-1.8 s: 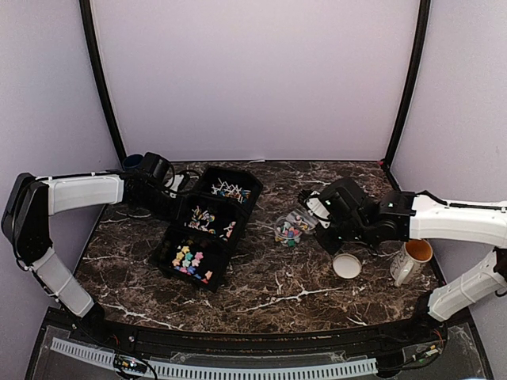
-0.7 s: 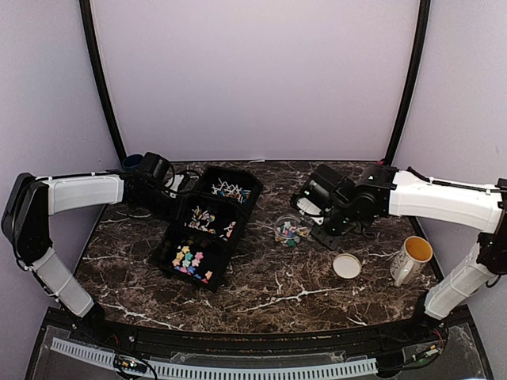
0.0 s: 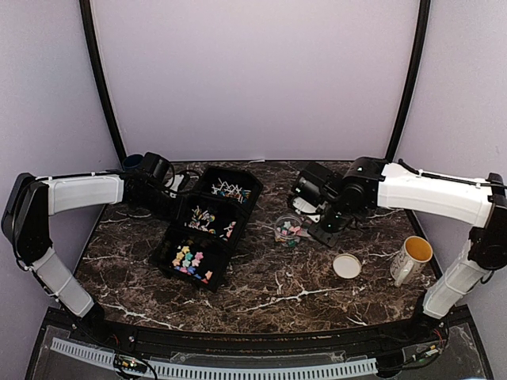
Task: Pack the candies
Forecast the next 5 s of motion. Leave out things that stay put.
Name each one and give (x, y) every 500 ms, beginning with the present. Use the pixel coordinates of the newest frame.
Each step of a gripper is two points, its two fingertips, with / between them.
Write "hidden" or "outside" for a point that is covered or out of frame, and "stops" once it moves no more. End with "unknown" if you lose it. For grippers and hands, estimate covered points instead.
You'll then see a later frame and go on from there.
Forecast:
black three-compartment candy tray: (208, 226) (208, 226) (208, 226) (208, 226) (209, 234) (212, 243) (213, 246) stops
metal scoop: (303, 230) (301, 226) (293, 225) (286, 223) (291, 211) (296, 199) (299, 195) stops
robot's left gripper: (189, 217)/(191, 217) (189, 217)/(191, 217) (189, 217)/(191, 217) (189, 217)/(191, 218) (193, 225)/(195, 226) (196, 230)/(198, 231) (195, 232)/(200, 234) (191, 209)/(204, 213) (205, 194)/(221, 199) (211, 199)/(224, 203) (213, 205)/(223, 208)
robot's right gripper: (322, 232)/(324, 230) (322, 226)/(323, 224) (315, 229)/(316, 227) (302, 227)/(303, 225) (319, 218)/(321, 215) (312, 211)/(313, 209) (315, 205)/(317, 203) stops

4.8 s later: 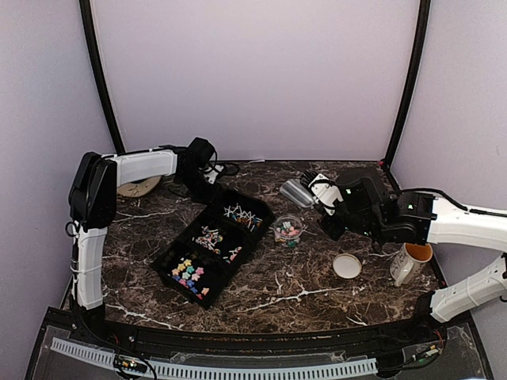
black three-compartment candy tray: (214, 247) (214, 247) (213, 247) (211, 249) (204, 258) (200, 262) stops
metal scoop: (300, 195) (301, 195) (299, 199) (291, 205) (271, 224) (255, 231) (240, 230) (232, 230) (234, 230) (237, 230) (239, 226)
robot's left gripper: (213, 205)/(224, 207) (214, 205)/(222, 208) (216, 208)/(221, 209) (216, 211)/(218, 211) (209, 222)/(211, 223) stops
robot's right gripper: (316, 207)/(318, 205) (317, 206)/(319, 204) (316, 210)/(317, 208) (308, 212)/(310, 210) (283, 223)/(284, 221) (276, 235)/(277, 232) (265, 234)/(266, 231) (249, 233)/(250, 231) (248, 236)/(249, 234) stops

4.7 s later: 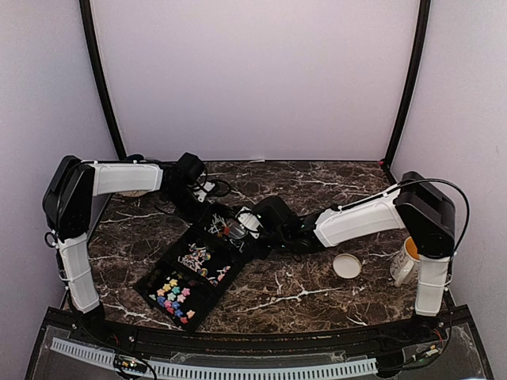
metal scoop: (238, 230) (240, 223) (248, 215) (270, 212) (300, 223) (307, 227) (302, 229) (298, 228) (296, 223) (283, 214) (262, 220)
robot's right gripper: (248, 237)/(250, 235) (250, 236)/(252, 234) (257, 220)/(259, 218) (285, 220)/(287, 218) (314, 230)/(316, 229) (321, 235)/(323, 233) (316, 235)/(318, 233) (315, 234)/(316, 232) (312, 228)/(314, 226) (302, 215)/(303, 213) (274, 222)/(275, 220)

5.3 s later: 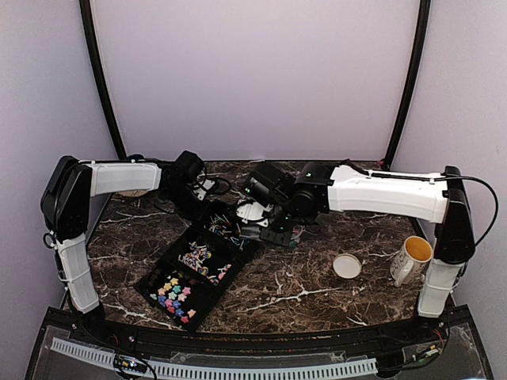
metal scoop: (252, 231) (236, 231) (227, 229) (219, 228) (224, 227) (235, 228) (241, 228) (240, 227) (241, 227) (243, 228) (251, 223)
robot's right gripper: (269, 232)/(269, 229) (261, 233)/(262, 231) (248, 233)/(249, 231) (235, 236)/(236, 234) (244, 239)/(245, 237) (248, 238)/(249, 236) (252, 237)/(254, 235) (255, 233)/(256, 231) (258, 235)/(259, 233) (257, 239)/(258, 237) (266, 235)/(268, 233)

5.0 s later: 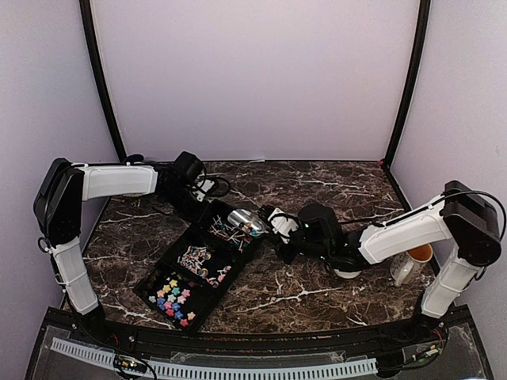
metal scoop: (250, 223) (268, 211) (297, 209) (307, 219) (306, 228) (306, 226) (294, 217) (270, 228) (253, 237) (235, 236) (227, 231)
robot's right gripper: (265, 235)/(267, 233) (280, 225)/(281, 223) (311, 220)/(313, 218) (323, 229)/(325, 227) (322, 233)/(324, 231) (323, 230)/(325, 228) (311, 222)/(313, 220) (280, 225)/(281, 222) (272, 237)/(273, 235) (255, 239)/(256, 236) (240, 236)/(241, 234)

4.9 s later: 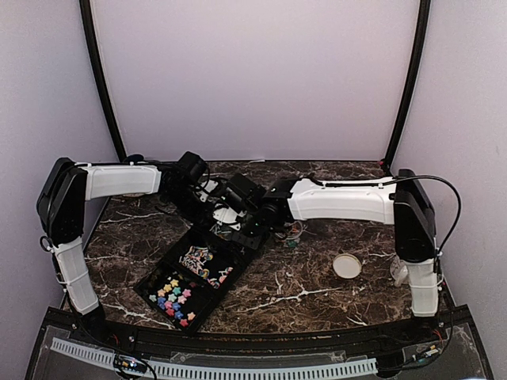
metal scoop: (227, 231) (230, 233) (236, 232) (245, 227) (257, 215) (291, 215) (302, 223) (307, 229) (307, 230) (299, 228) (291, 228)
robot's right gripper: (242, 236)/(243, 234) (242, 241)/(243, 239) (255, 242)/(256, 240) (259, 238)/(260, 236) (272, 227)/(273, 225) (305, 225)/(307, 223) (320, 233)/(322, 231) (323, 237)/(325, 235) (324, 235)/(325, 233) (317, 232)/(319, 230) (308, 232)/(310, 230)

